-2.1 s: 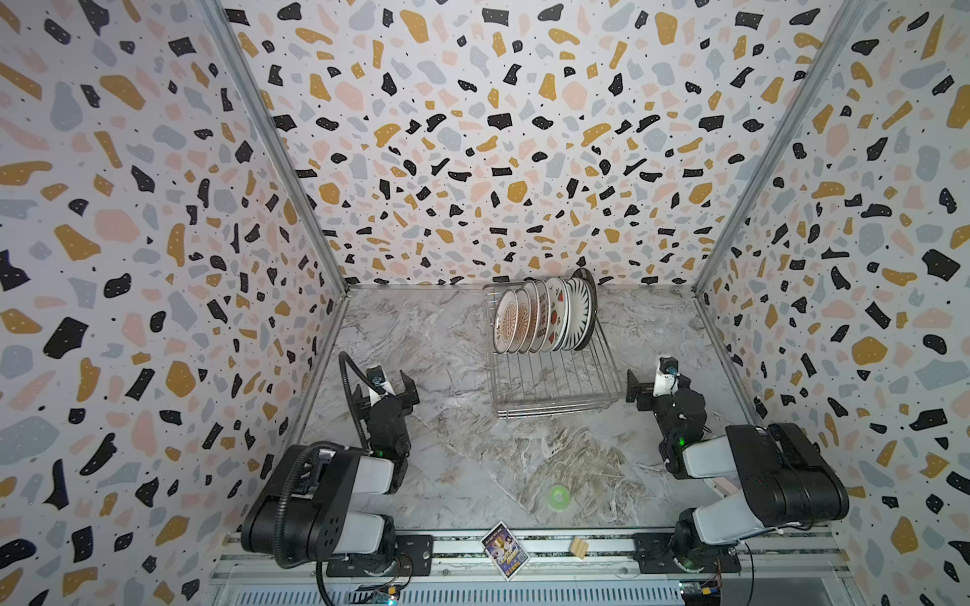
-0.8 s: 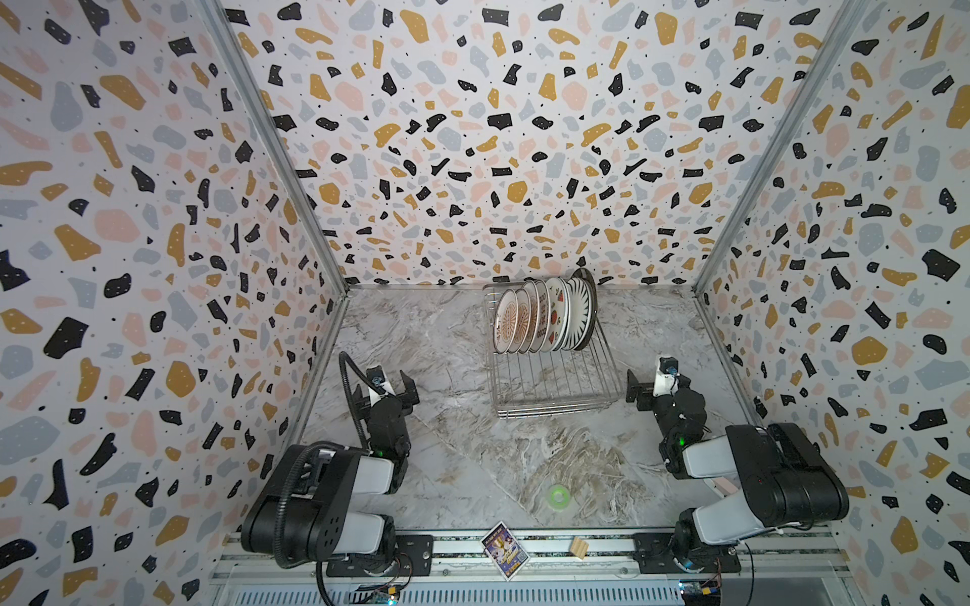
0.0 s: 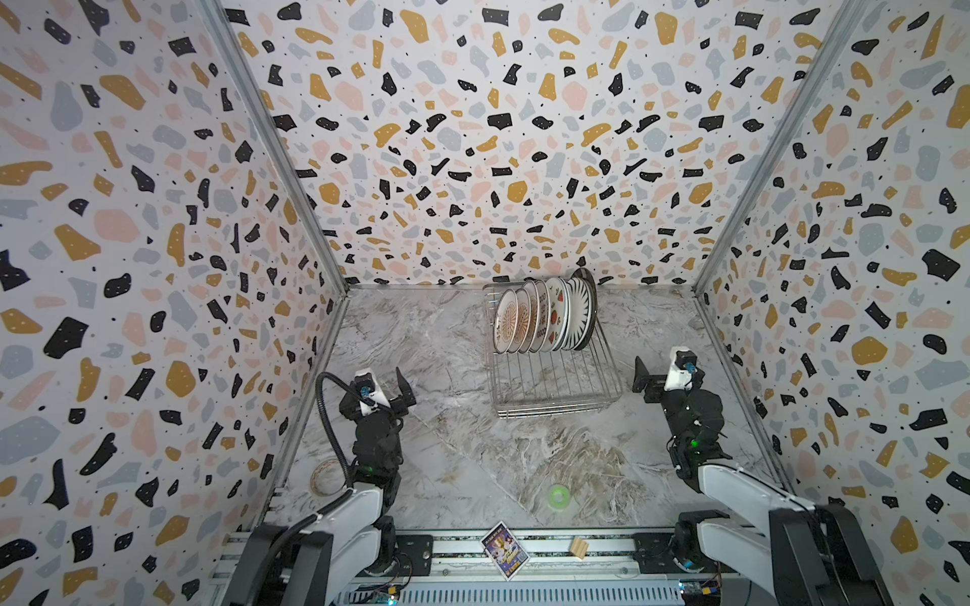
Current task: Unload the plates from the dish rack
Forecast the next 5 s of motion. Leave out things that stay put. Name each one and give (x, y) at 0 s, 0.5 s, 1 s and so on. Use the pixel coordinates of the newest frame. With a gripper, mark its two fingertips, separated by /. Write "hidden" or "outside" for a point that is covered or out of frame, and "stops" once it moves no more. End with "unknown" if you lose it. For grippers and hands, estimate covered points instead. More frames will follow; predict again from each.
cream plate with dark striped rim: (582, 311) (582, 311) (582, 311) (582, 311) (582, 311) (582, 311) (583, 310) (586, 309) (590, 308) (600, 309) (616, 318)
robot's left gripper: (355, 383)/(398, 371) (391, 351)/(422, 348) (403, 344)/(421, 347) (444, 335)/(472, 340) (480, 336)/(514, 342) (497, 334)/(530, 344) (498, 335)/(531, 344) (491, 334)/(526, 339) (492, 336)/(527, 339) (500, 325)/(535, 327) (515, 326)/(548, 328)
robot's right gripper: (638, 359)/(678, 358) (631, 351)/(664, 342) (640, 338)/(669, 335) (607, 279)/(636, 282) (591, 269)/(606, 270) (588, 278)/(594, 277) (588, 284)/(593, 284) (590, 286)/(594, 285) (594, 288)/(597, 287) (609, 284)/(613, 284) (645, 297)/(649, 297)

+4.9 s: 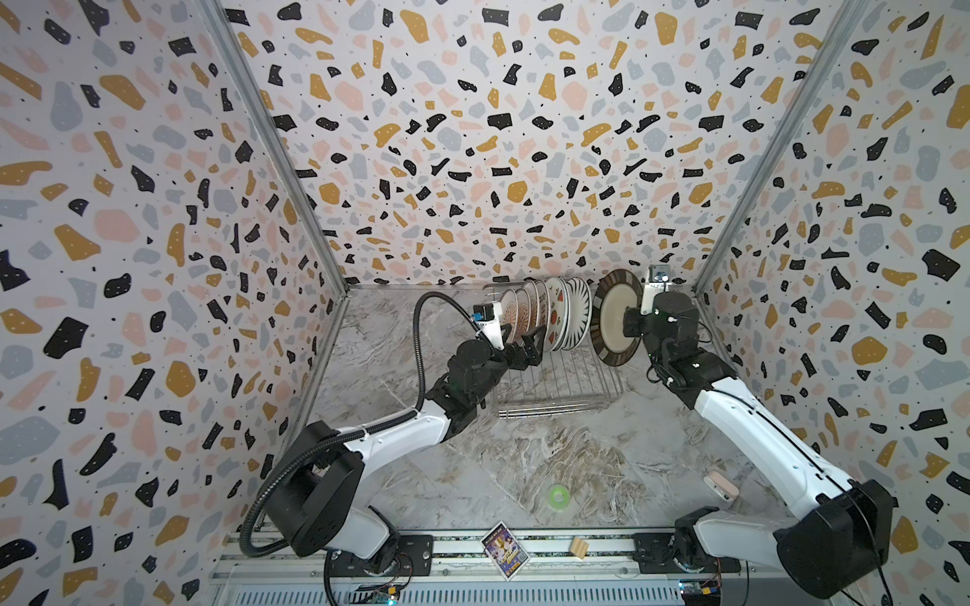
cream plate with dark striped rim: (615, 318) (623, 320) (625, 322) (603, 327) (600, 329) (599, 326) (595, 328) (589, 334) (570, 327) (507, 319) (453, 319)
robot's left gripper: (513, 326)/(546, 328) (536, 326)/(569, 330) (538, 337)/(570, 336) (563, 337)/(587, 336) (568, 341)/(574, 341) (569, 337)/(571, 336) (565, 336)/(567, 335) (561, 337)/(563, 337) (537, 331)/(539, 331) (476, 329)/(477, 328) (424, 336)/(425, 335)
robot's right gripper: (639, 297)/(642, 297) (674, 309)/(677, 310) (664, 308)/(665, 309) (644, 311)/(645, 311) (639, 313)/(639, 313) (636, 312)/(637, 313) (625, 316)/(631, 318) (618, 319)/(633, 320) (609, 320)/(635, 319) (568, 330)/(593, 316) (505, 338)/(532, 316)

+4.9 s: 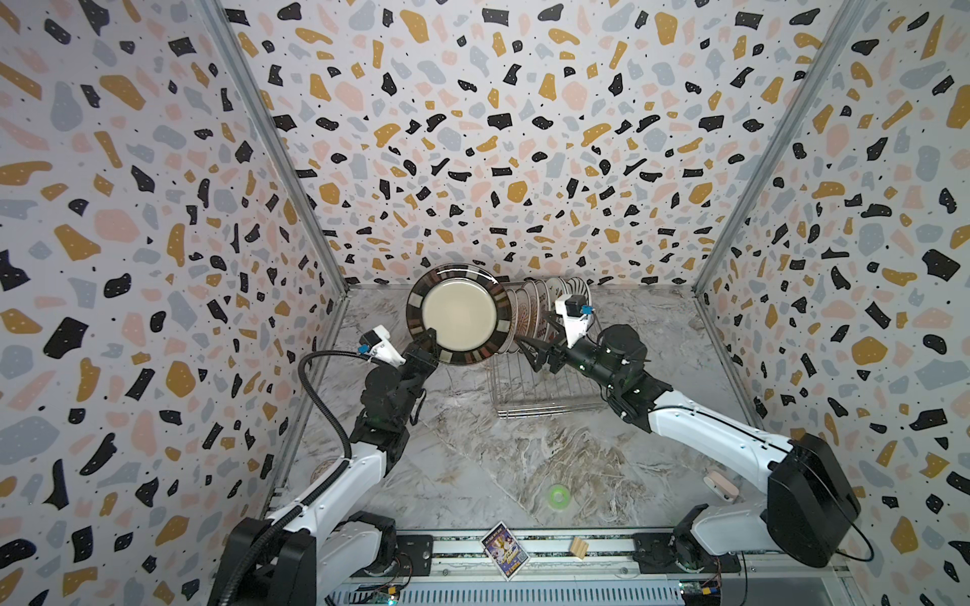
cream plate with dark striped rim: (459, 315) (429, 332) (404, 348) (403, 348) (402, 346) (403, 342) stops
robot's left gripper: (432, 332)/(433, 330) (401, 359)/(402, 356) (388, 371)/(389, 369) (389, 370)/(389, 368) (388, 365)/(389, 363) (391, 364)/(391, 361) (395, 359)/(395, 353) (394, 363)/(394, 347) (385, 371)/(385, 339) (379, 383)/(380, 350) (401, 358)/(413, 329)
robot's right gripper: (516, 336)/(544, 314) (469, 347)/(494, 322) (437, 355)/(461, 331) (423, 358)/(446, 335) (420, 355)/(443, 331) (425, 356)/(447, 334) (429, 363)/(453, 341) (428, 358)/(452, 336) (433, 345)/(459, 321) (479, 330)/(512, 310) (558, 328)/(588, 317)

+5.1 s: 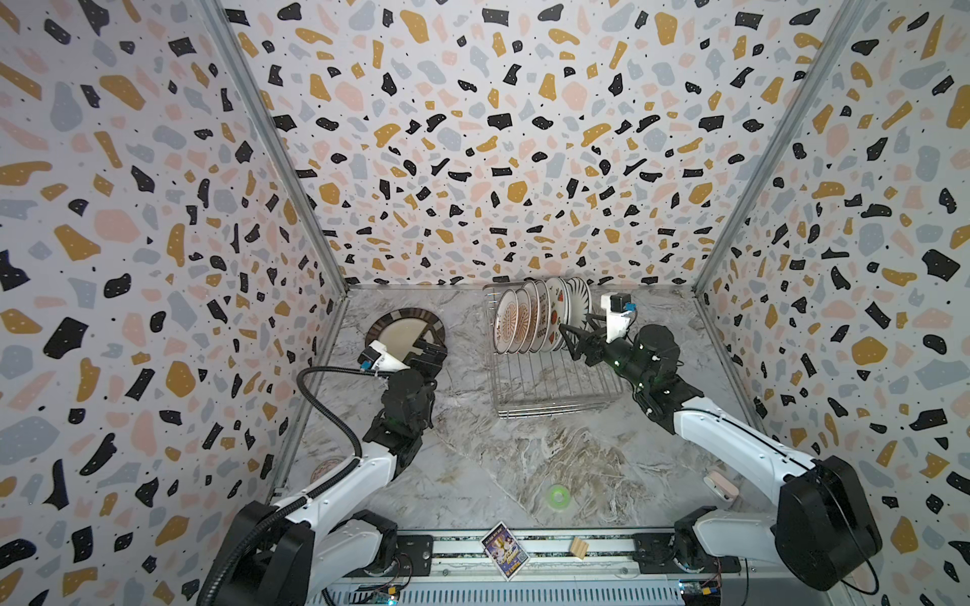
robot's left gripper: (411, 353)/(429, 327) (462, 341)/(489, 339) (478, 346)/(505, 347) (493, 342)/(519, 345) (499, 342)/(525, 345) (497, 341)/(524, 343) (493, 340)/(521, 340) (485, 340)/(514, 339) (481, 340)/(510, 338) (482, 342)/(510, 339) (475, 338)/(505, 334)
robot's right gripper: (561, 326)/(586, 317) (554, 302)/(564, 300) (552, 304)/(559, 303) (559, 306)/(566, 305) (559, 302)/(566, 301) (553, 304)/(561, 303) (548, 301)/(557, 300) (550, 303)/(557, 302) (551, 303)/(557, 302) (559, 298)/(565, 298) (575, 300)/(581, 299)

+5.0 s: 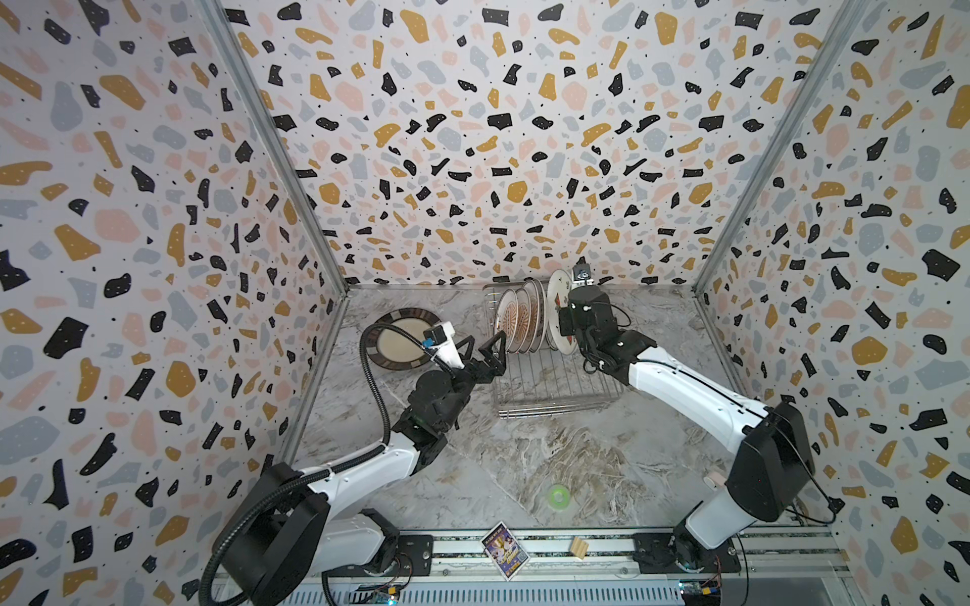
white watermelon-pattern plate: (562, 312) (581, 323) (590, 331) (593, 337) (586, 340) (585, 341) (583, 347) (562, 339) (517, 328) (463, 323) (432, 329)
robot's left gripper: (475, 338)/(505, 334) (489, 328)/(519, 326) (504, 334)/(533, 340) (525, 347)/(549, 356) (554, 347)/(564, 351) (556, 344)/(558, 344) (554, 349)/(557, 349) (531, 343)/(534, 342) (488, 339)/(490, 339) (436, 339)/(438, 338) (409, 353)/(410, 350)
robot's right gripper: (575, 300)/(581, 299) (600, 313)/(607, 313) (624, 328)/(629, 328) (615, 326)/(617, 326) (611, 330)/(612, 329) (609, 330)/(611, 329) (603, 331)/(612, 330) (604, 329)/(618, 330) (578, 324)/(599, 319) (530, 335)/(555, 315) (478, 343)/(503, 319)

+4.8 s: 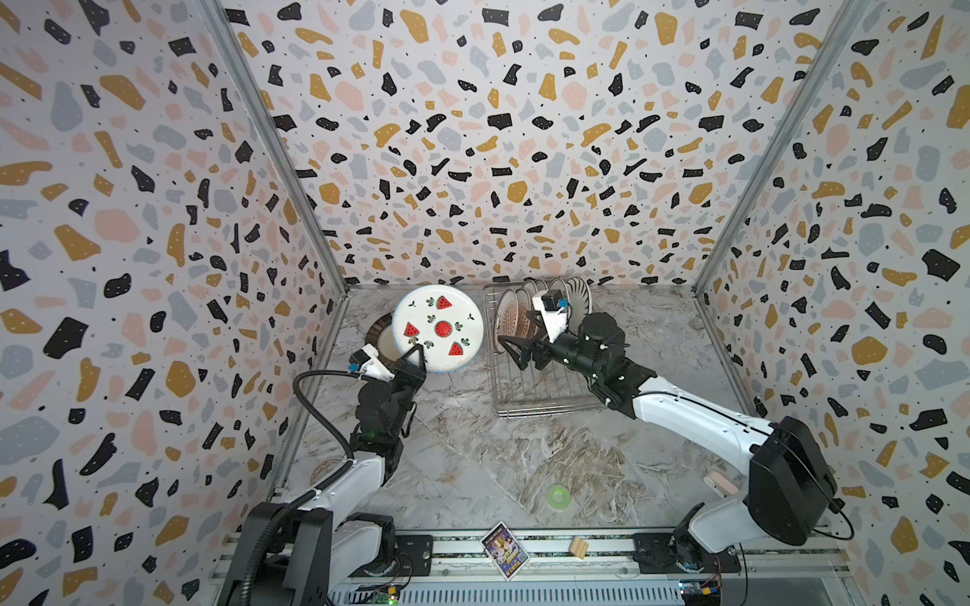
white watermelon-pattern plate: (438, 327) (423, 332) (408, 337) (402, 338) (399, 337) (397, 337) (399, 336) stops
robot's left gripper: (419, 348)/(420, 346) (397, 360)/(398, 357) (394, 362)/(394, 359) (393, 354)/(394, 350) (392, 356)/(392, 352) (390, 356)/(392, 347) (389, 359)/(393, 345) (383, 363)/(389, 344) (378, 363)/(385, 342) (369, 364)/(380, 333) (375, 357)/(392, 330)
robot's right gripper: (499, 338)/(525, 315) (455, 350)/(479, 325) (432, 361)/(456, 337) (425, 358)/(449, 335) (421, 357)/(445, 334) (424, 361)/(448, 338) (428, 365)/(451, 343) (429, 367)/(453, 344) (426, 363)/(451, 340) (426, 366)/(452, 339) (462, 352)/(494, 324)

